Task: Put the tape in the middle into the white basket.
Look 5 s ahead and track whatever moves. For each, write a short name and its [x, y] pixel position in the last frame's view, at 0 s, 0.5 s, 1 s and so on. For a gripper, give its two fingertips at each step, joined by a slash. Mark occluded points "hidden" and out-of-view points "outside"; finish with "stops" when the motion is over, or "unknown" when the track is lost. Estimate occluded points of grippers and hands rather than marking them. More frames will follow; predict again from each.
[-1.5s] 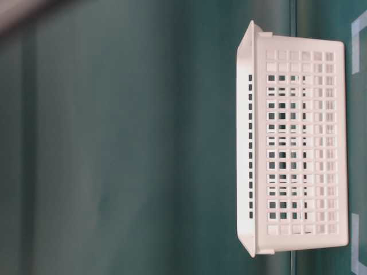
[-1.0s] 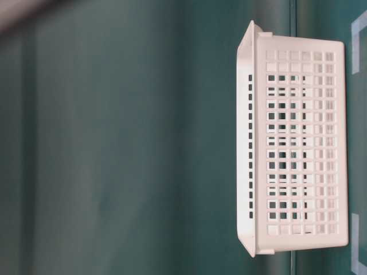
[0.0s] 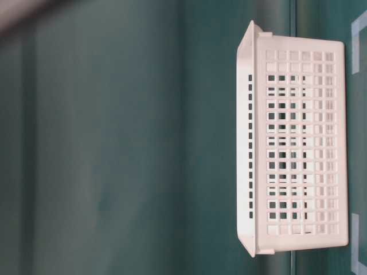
black robot gripper: outside outside [222, 32]/[238, 7] [254, 61]/[277, 42] [289, 84]/[319, 69] [318, 97]/[352, 85] [332, 108]/[365, 98] [348, 120]/[366, 113] [363, 129]/[366, 122] outside outside

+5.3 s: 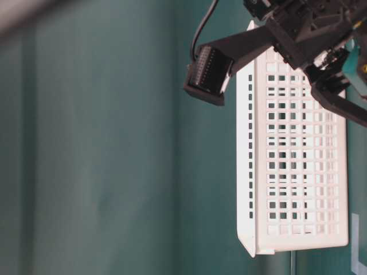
teal tape roll: hidden hidden hidden hidden hidden hidden hidden hidden [289, 133] [258, 128] [245, 132]
black robot gripper: outside outside outside outside outside outside outside outside [287, 150]/[291, 154] [255, 147]/[256, 151] [243, 148]/[243, 151]

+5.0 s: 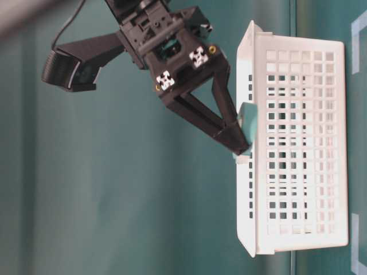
teal tape roll: [245, 132] [233, 125] [227, 115] [225, 106] [235, 104] [246, 101] [294, 100] [325, 99] stops
black robot gripper: [243, 148]/[243, 151] [231, 140]/[230, 143] [225, 129]/[224, 132] [221, 119]/[220, 122] [221, 118]/[221, 121] [222, 116]/[222, 119] [218, 122]/[218, 126] [217, 127]/[217, 130] [220, 120]/[222, 120] [214, 97]/[219, 90] [197, 49]/[204, 38]

